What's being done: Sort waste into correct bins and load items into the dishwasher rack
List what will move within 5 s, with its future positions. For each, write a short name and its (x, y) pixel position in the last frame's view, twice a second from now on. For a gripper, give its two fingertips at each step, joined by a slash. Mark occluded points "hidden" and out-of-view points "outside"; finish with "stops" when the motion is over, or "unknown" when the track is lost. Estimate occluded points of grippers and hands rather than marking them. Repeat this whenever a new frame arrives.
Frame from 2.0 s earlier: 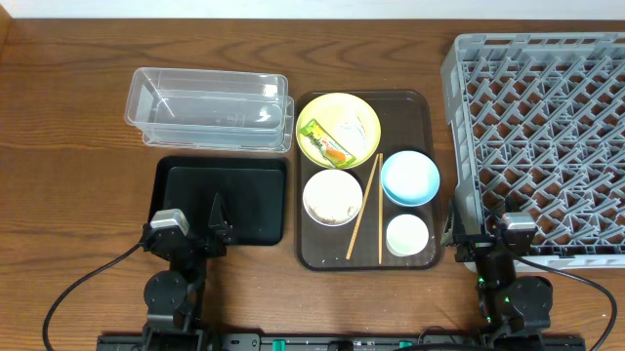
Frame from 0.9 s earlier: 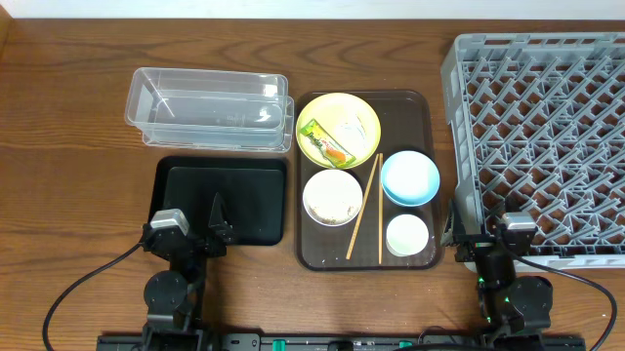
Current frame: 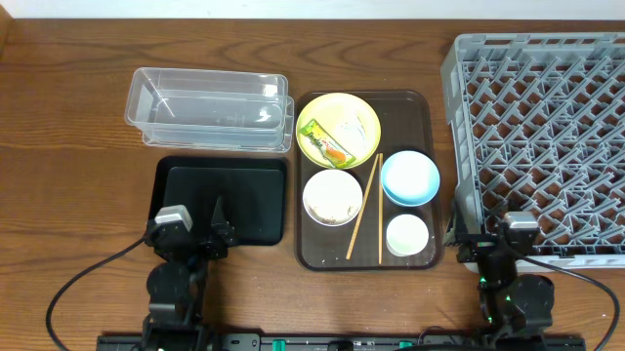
crumpled white tissue: (352, 131) (352, 131) (352, 131) (352, 131) hidden hidden hidden hidden hidden (244, 124) (244, 124)
robot's left gripper: (174, 207)/(220, 199) (174, 195)/(223, 185) (190, 168)/(240, 159) (253, 96)/(302, 97) (341, 111)/(380, 122) (348, 136)/(370, 142) (352, 130)/(353, 130) (264, 89)/(266, 89) (278, 106)/(295, 103) (318, 143)/(337, 140) (318, 147)/(334, 144)
robot's right gripper: (455, 200)/(508, 200) (466, 182)/(523, 186) (458, 174)/(514, 177) stops

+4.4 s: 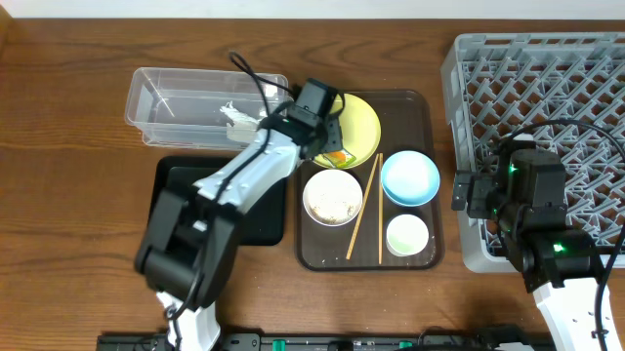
green and orange snack wrapper: (326, 143) (327, 143) (328, 143) (328, 143) (328, 145) (332, 133) (318, 120) (290, 114) (262, 108) (251, 105) (251, 105)
robot's left gripper: (316, 137)/(336, 134) (317, 148)/(336, 144) (328, 140)/(329, 140) (313, 141)/(329, 138) (317, 146)/(326, 144) (322, 140)/(323, 140) (252, 85)/(254, 85) (235, 98)/(250, 92) (327, 162)/(344, 165) (358, 200)/(370, 205) (357, 198)/(363, 200)

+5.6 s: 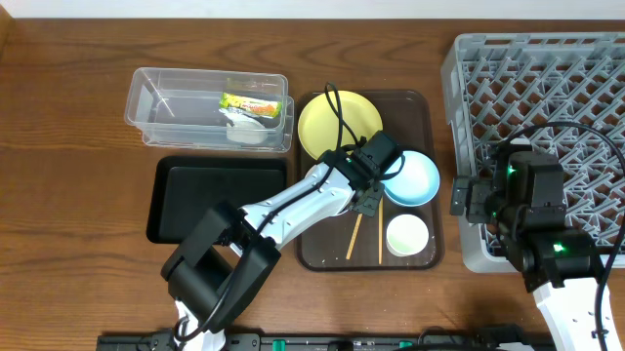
pale pink bowl: (332, 188) (330, 182) (288, 178) (250, 182) (241, 183) (244, 182) (246, 182) (242, 178) (239, 178) (246, 173) (285, 153)
rice and food scraps: hidden hidden hidden (248, 187) (236, 192) (232, 199) (228, 207) stops
robot's left gripper: (357, 198)/(358, 198) (354, 193)/(355, 193) (314, 182)/(315, 182) (271, 178)/(272, 177) (263, 171)/(264, 171) (269, 174)/(270, 174) (245, 169)/(245, 168) (230, 155)/(230, 154) (227, 154)/(227, 153) (230, 156)/(230, 155) (296, 145)/(297, 145)

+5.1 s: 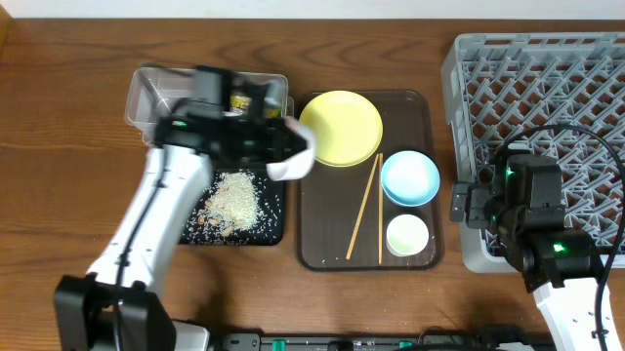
pale pink bowl: (290, 150) (325, 121) hidden (343, 118) stops
white cup: (406, 235) (406, 235) (406, 235) (406, 235) (403, 235) (384, 201) (379, 163) (392, 146) (390, 148) (405, 147) (434, 144)
robot's left gripper: (310, 144)/(311, 144) (358, 120)/(359, 120) (350, 129)/(366, 134) (361, 167)/(379, 173) (381, 224)/(398, 233) (368, 221)/(369, 221) (349, 118)/(350, 118) (378, 148)/(378, 147) (378, 151)/(379, 150) (374, 149)/(377, 146) (320, 159)/(342, 156)
robot's right gripper: (455, 188)/(510, 191) (456, 188)/(510, 190) (456, 188)/(510, 191) (456, 188)/(510, 191) (456, 188)/(510, 191) (456, 184)/(510, 186) (416, 173)/(462, 162) (379, 173)/(403, 139) (383, 174)/(395, 140) (390, 169)/(398, 143) (405, 157)/(423, 143)

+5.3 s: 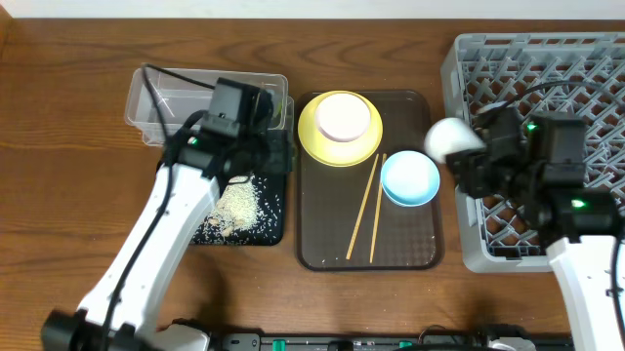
white cup: (454, 142) (554, 176) (554, 194) (555, 203) hidden hidden hidden (556, 203) hidden hidden hidden
light blue bowl: (410, 178) (410, 178) (410, 178) (410, 178) (410, 178) (410, 178) (407, 175) (464, 81) (515, 42) hidden hidden
robot's left gripper: (262, 152)/(291, 152) (247, 149)/(278, 148) (246, 148)/(277, 148) (239, 158)/(273, 157) (195, 171)/(231, 156) stops
robot's right gripper: (457, 158)/(485, 154) (555, 186)/(587, 199) (551, 200)/(581, 215) (545, 145)/(580, 163) (429, 138)/(459, 135) (425, 165)/(439, 163) (433, 173)/(433, 173) (505, 63)/(505, 63) (558, 28)/(558, 28) (542, 60)/(542, 60) (499, 92)/(527, 86)

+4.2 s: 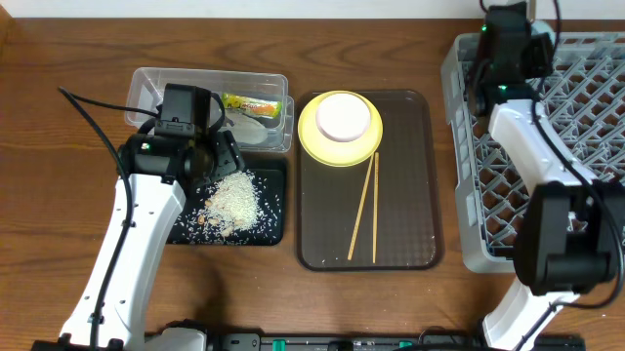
pale pink bowl: (343, 118) (343, 118) (343, 118) (342, 118) (347, 112) (408, 71) hidden (601, 75) (597, 75) (591, 74) (573, 80)
light blue bowl: (530, 47) hidden hidden (481, 96) (481, 96) (481, 96) (481, 96) (481, 96) (481, 96) (481, 96) hidden
robot's right gripper: (549, 46)/(549, 46) (531, 71)/(531, 71) (471, 79)/(502, 74) (375, 104)/(394, 102) (364, 122)/(365, 122) (445, 52)/(445, 52) (623, 36)/(623, 36) outside (600, 70)/(600, 70) (611, 59)/(611, 59) (588, 67)/(588, 67)

